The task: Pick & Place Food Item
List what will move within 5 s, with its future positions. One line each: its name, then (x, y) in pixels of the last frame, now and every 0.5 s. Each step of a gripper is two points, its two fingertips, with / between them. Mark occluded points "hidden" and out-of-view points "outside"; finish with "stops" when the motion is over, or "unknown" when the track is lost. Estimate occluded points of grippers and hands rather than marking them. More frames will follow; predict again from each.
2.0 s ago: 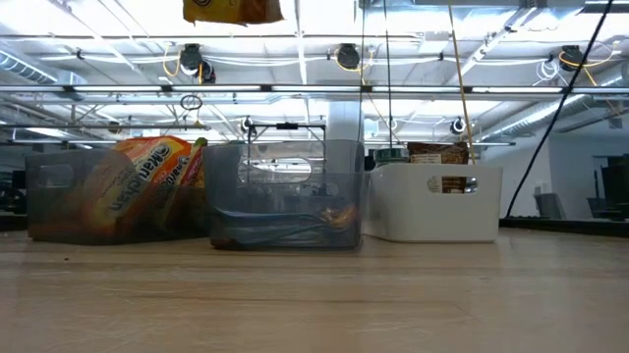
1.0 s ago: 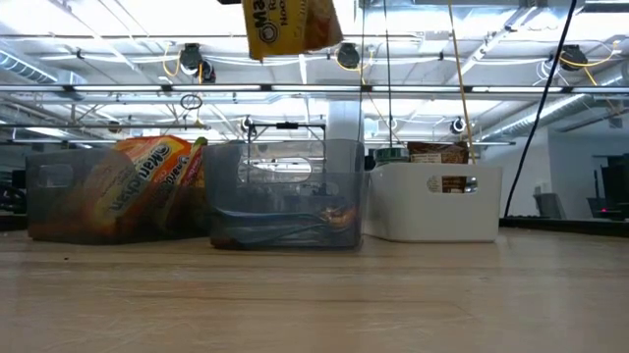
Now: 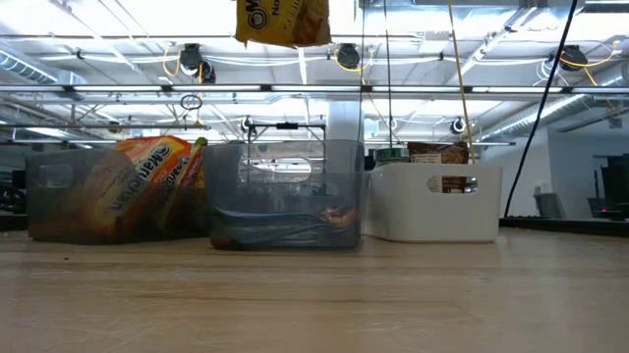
yellow ramen packet: (283, 13) (333, 21) (321, 27) (317, 27) (316, 26) (314, 27) (312, 28) (311, 28) (301, 26) (204, 27) (158, 36)
robot's left gripper: outside outside outside outside outside outside (291, 3)/outside outside outside outside outside

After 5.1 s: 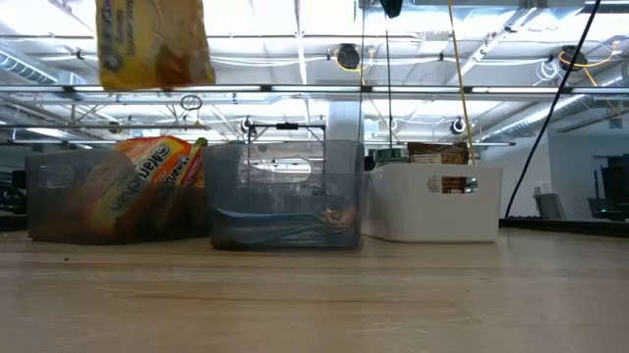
yellow ramen packet: (153, 37) (160, 74) (115, 61) (85, 81) (94, 93) (99, 111) (95, 126) (93, 156) (79, 173) stops
dark gray bin of packets: (123, 195) (123, 195) (123, 195) (123, 195) (123, 195) (123, 195) (122, 195) (116, 195) (99, 194) stops
orange ramen packet: (132, 186) (132, 186) (132, 186) (132, 186) (132, 186) (132, 186) (132, 186) (128, 183) (115, 180) (117, 182) (119, 184)
robot's left gripper: outside (157, 35)/(157, 35) outside (74, 45)/(74, 45) (86, 40)/(86, 40) (102, 64)/(102, 64) (93, 84)/(93, 83) (121, 117)/(121, 116) (112, 142)/(111, 142) (138, 148)/(123, 140) (180, 109)/(158, 91)
robot's right gripper: outside outside outside outside/(340, 3) outside/(341, 5) stops

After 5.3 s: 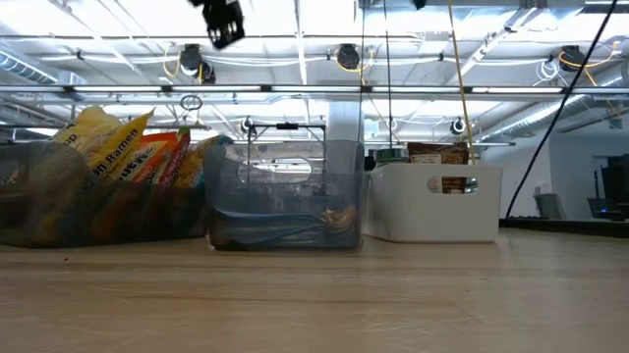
robot's left gripper: (239, 24)/outside outside outside (163, 16)/(162, 13) (160, 38)/(159, 35) (169, 80)/(169, 76) (170, 101)/(170, 97) (170, 114)/(170, 111) (170, 109)/(170, 105) stops
robot's right gripper: outside outside (458, 33)/(458, 33) (482, 45)/(482, 45) (484, 61)/(484, 61) (476, 86)/(476, 86) (476, 116)/(476, 116) (476, 119)/(476, 119) (476, 113)/(476, 113) stops

